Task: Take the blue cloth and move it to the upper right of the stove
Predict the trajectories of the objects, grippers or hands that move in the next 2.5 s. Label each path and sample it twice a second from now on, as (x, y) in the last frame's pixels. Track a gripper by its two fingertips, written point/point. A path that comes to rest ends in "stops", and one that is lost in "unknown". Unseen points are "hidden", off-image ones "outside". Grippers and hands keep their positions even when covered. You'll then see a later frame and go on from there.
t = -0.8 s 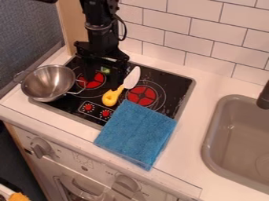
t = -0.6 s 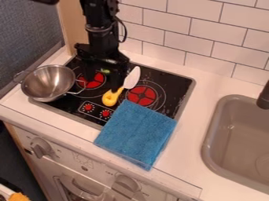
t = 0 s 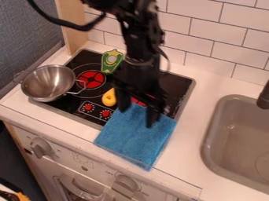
blue cloth: (136, 133) (138, 130) (151, 115) (164, 99) (172, 90) (172, 91)
black robot gripper: (124, 111)/(150, 128) (137, 121)/(163, 136) (150, 106)/(175, 119) (162, 91)/(186, 102) (170, 79)/(194, 88) (168, 69)/(194, 80)

